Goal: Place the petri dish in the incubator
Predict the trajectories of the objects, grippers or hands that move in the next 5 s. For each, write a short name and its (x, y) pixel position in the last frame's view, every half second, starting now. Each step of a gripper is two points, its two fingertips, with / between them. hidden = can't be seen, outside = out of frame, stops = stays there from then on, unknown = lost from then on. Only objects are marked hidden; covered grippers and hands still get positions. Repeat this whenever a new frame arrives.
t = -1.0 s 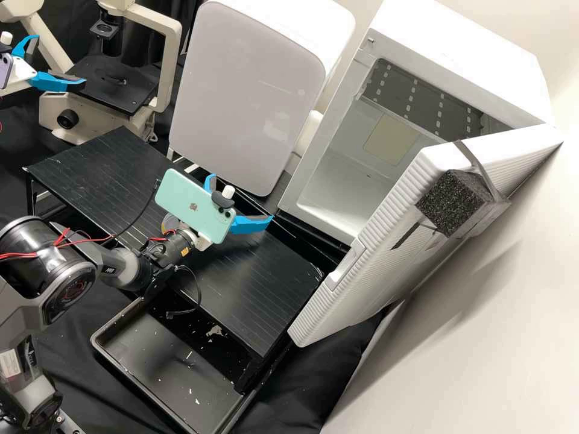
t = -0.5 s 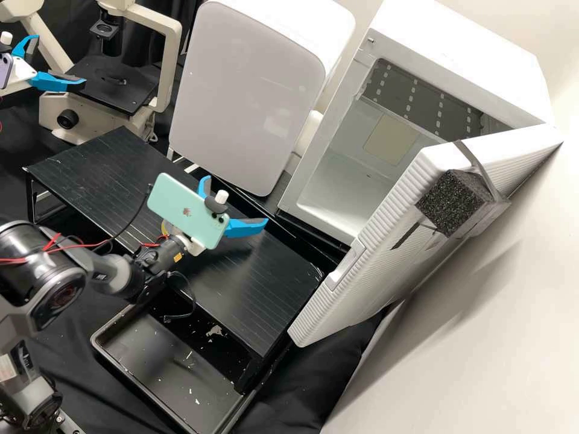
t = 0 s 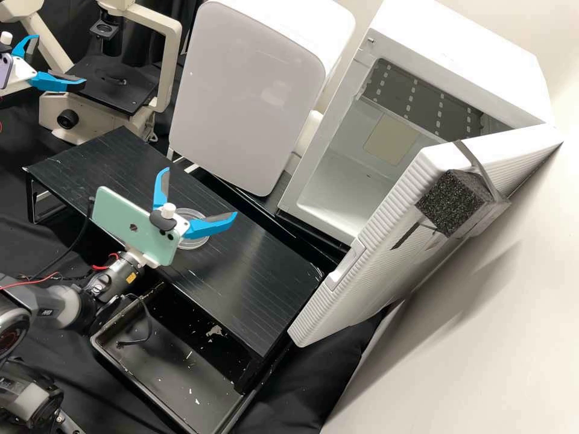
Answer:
clear petri dish: (186, 228) (186, 228) (186, 228) (187, 227) (187, 227) (200, 228) (222, 230) (268, 226) (320, 220) (335, 216) (349, 211)
right blue gripper: (169, 167)/(237, 212) (158, 191)/(223, 235) (153, 201)/(218, 243) (160, 201)/(218, 240) (166, 201)/(219, 237) (184, 202)/(232, 238) (208, 202)/(254, 242) (256, 197)/(298, 240) (310, 189)/(349, 235) (326, 187)/(363, 231) (342, 184)/(376, 228)

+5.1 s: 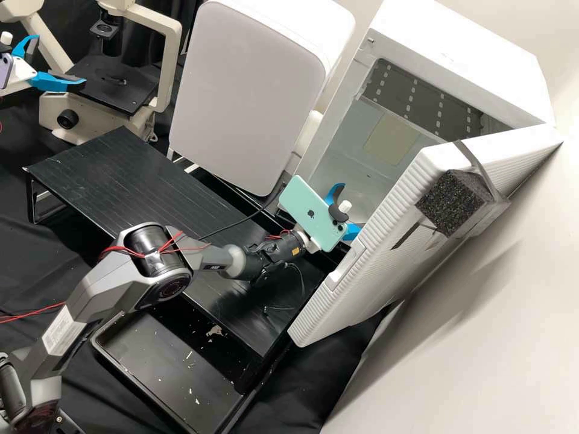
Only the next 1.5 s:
right blue gripper: (345, 184)/(379, 227) (339, 184)/(376, 230) (334, 185)/(374, 233) (330, 185)/(372, 235)

